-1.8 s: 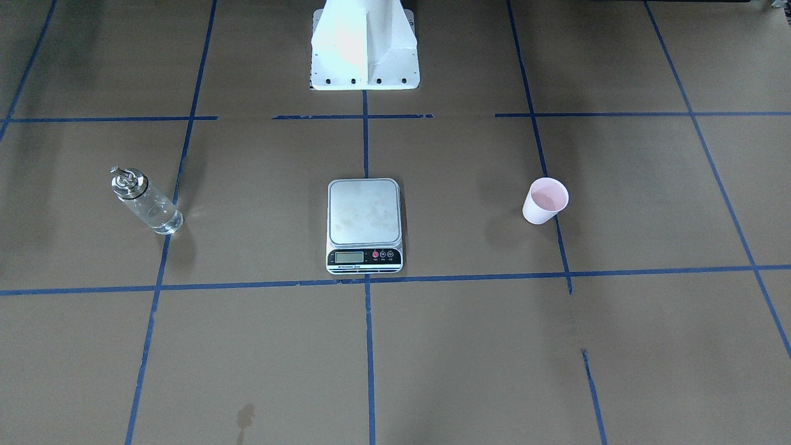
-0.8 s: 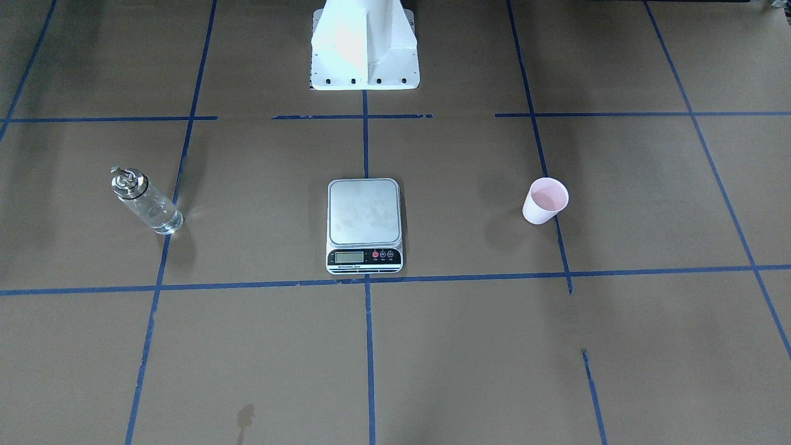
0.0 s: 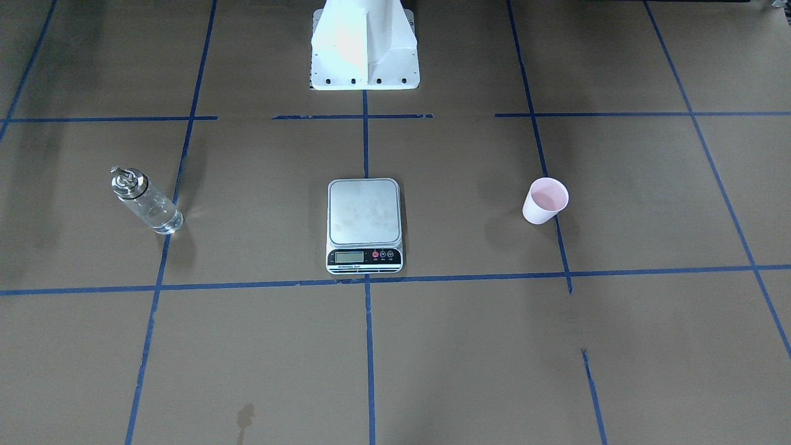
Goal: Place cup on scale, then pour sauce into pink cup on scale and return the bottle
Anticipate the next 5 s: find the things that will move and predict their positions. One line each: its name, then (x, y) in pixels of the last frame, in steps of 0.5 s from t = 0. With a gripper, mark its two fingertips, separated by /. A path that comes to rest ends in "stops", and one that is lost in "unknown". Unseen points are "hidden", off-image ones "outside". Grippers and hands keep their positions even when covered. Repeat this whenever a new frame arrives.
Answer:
pink cup: (545, 200) (545, 200) (545, 200) (545, 200) (545, 200) (545, 200) (539, 198) (504, 195) (435, 191) (365, 188) (363, 197)
robot's left gripper: outside/(750, 190) (648, 204)/(604, 196) (596, 196)/(557, 189) (581, 195)/(552, 192) (569, 196)/(543, 193) (562, 198)/(551, 197) (560, 197)/(559, 197) (535, 189)/(534, 189) (457, 167)/(455, 167) (388, 181)/(387, 181) (377, 194)/(375, 194)

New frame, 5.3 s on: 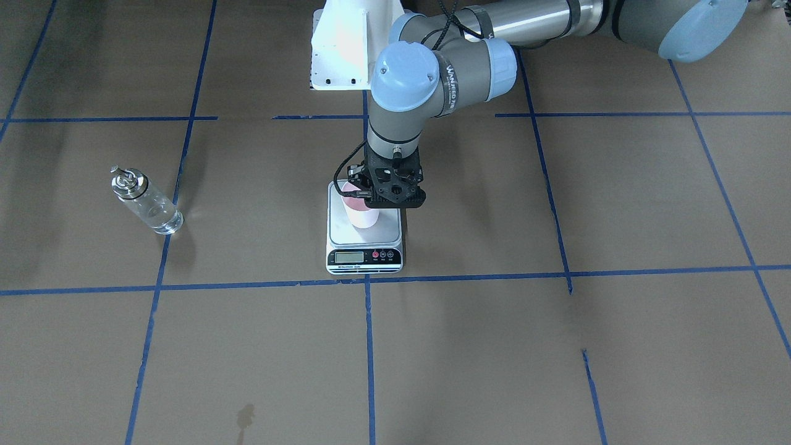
robot's left gripper: (379, 198)/(378, 198) (383, 198)/(374, 198) (398, 187)/(370, 186) (461, 162)/(426, 158) (503, 168)/(468, 164) (511, 172)/(475, 168) stops
robot's right gripper: outside outside outside (8, 163)/outside (74, 158)/(28, 174) (105, 137)/(58, 156) (134, 142)/(85, 152) (150, 151)/(101, 154) (163, 166)/(116, 167) (174, 182)/(129, 183) (174, 186)/(128, 186)

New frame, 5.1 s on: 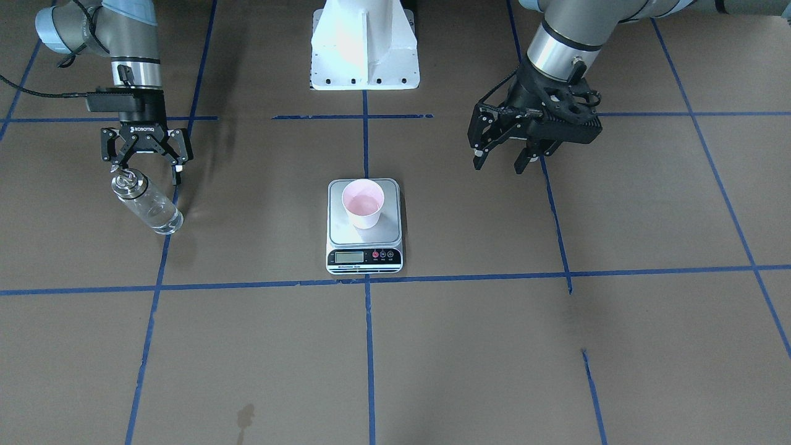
clear glass bottle with metal spout: (148, 203) (148, 203) (148, 203) (148, 203) (148, 203) (148, 203) (148, 203) (153, 203) (167, 201) (197, 194) (227, 184)
robot's left gripper: (515, 170)/(477, 166) (516, 171)/(478, 166) (516, 171)/(478, 167) (516, 172)/(478, 167) (516, 172)/(478, 168) (516, 172)/(478, 168) (516, 171)/(479, 167) (518, 171)/(480, 167) (521, 171)/(483, 166) (538, 176)/(500, 171) (547, 179)/(508, 174)
robot's right gripper: (174, 186)/(128, 186) (173, 187)/(126, 186) (178, 197)/(133, 197) (175, 200)/(129, 200) (176, 203)/(130, 202) (170, 211)/(124, 209) (172, 215)/(129, 214) (166, 219)/(134, 218) (181, 224)/(147, 223) (211, 229)/(174, 227) (237, 210)/(200, 203)

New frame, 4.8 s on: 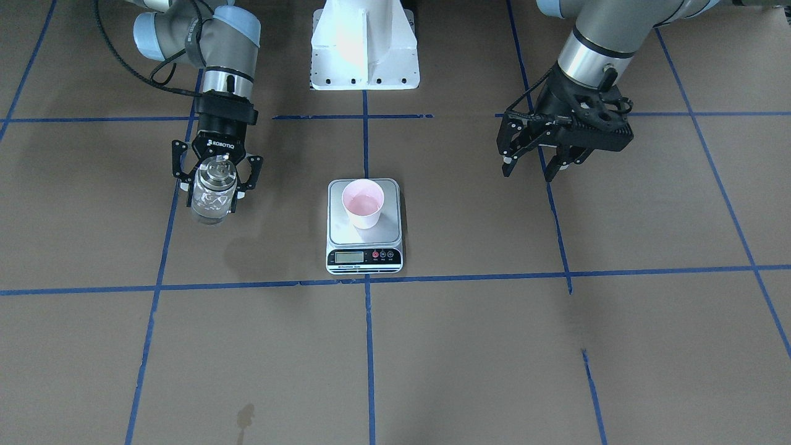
clear glass bottle with metal spout: (214, 190) (243, 176) (258, 168) (269, 164) (278, 166) (286, 169) (281, 180) (278, 180) stops
robot's right gripper: (225, 217)/(187, 213) (250, 200)/(216, 192) (265, 188)/(234, 179) (272, 187)/(244, 179) (277, 186)/(253, 177) (280, 194)/(259, 185) (272, 199)/(254, 191) (268, 200)/(252, 192) (265, 200)/(251, 192) stops

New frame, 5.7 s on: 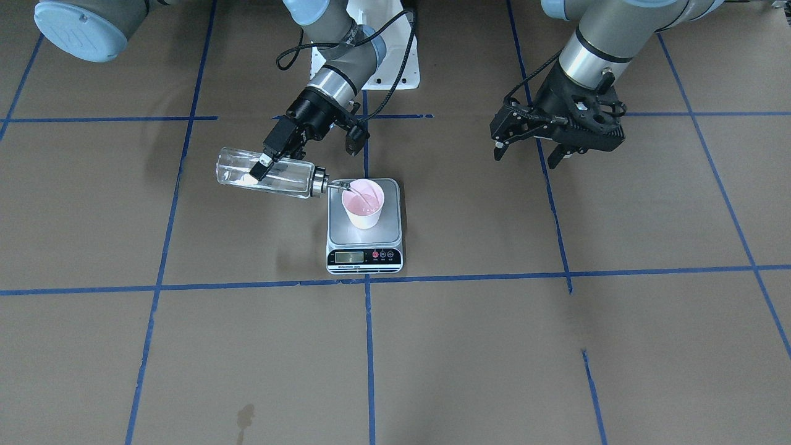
clear glass bottle with metal spout: (274, 174) (272, 171) (276, 171) (281, 171) (286, 172) (280, 174) (272, 176) (249, 179) (221, 185) (193, 192) (168, 199)
robot's right gripper: (258, 192)/(251, 184) (255, 189)/(249, 181) (255, 188)/(249, 180) (255, 188)/(248, 179) (270, 191)/(256, 182) (277, 197)/(259, 188) (269, 199)/(244, 192) (253, 201)/(220, 195) (229, 209)/(191, 204) (214, 212)/(178, 207) (186, 221)/(152, 218)

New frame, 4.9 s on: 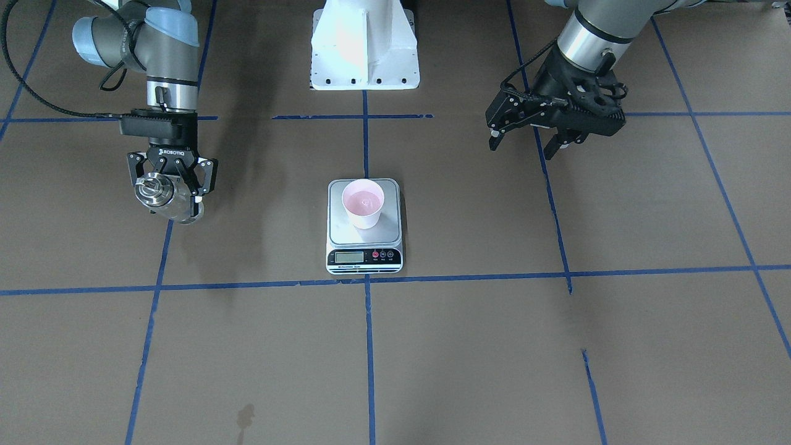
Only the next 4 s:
clear glass bottle with metal spout: (169, 198) (163, 207) (157, 215) (161, 216) stops
robot's left gripper: (543, 156)/(493, 147) (541, 154)/(491, 144) (542, 151)/(492, 140) (543, 147)/(492, 136) (542, 146)/(492, 136) (542, 146)/(491, 136) (542, 147)/(492, 137) (551, 153)/(500, 142) (597, 180)/(544, 166)
robot's right gripper: (190, 218)/(155, 215) (176, 230)/(142, 227) (177, 234)/(144, 231) (182, 235)/(150, 232) (188, 230)/(143, 227) (191, 219)/(144, 216) (186, 195)/(138, 193) (164, 184)/(118, 184) (139, 184)/(91, 186)

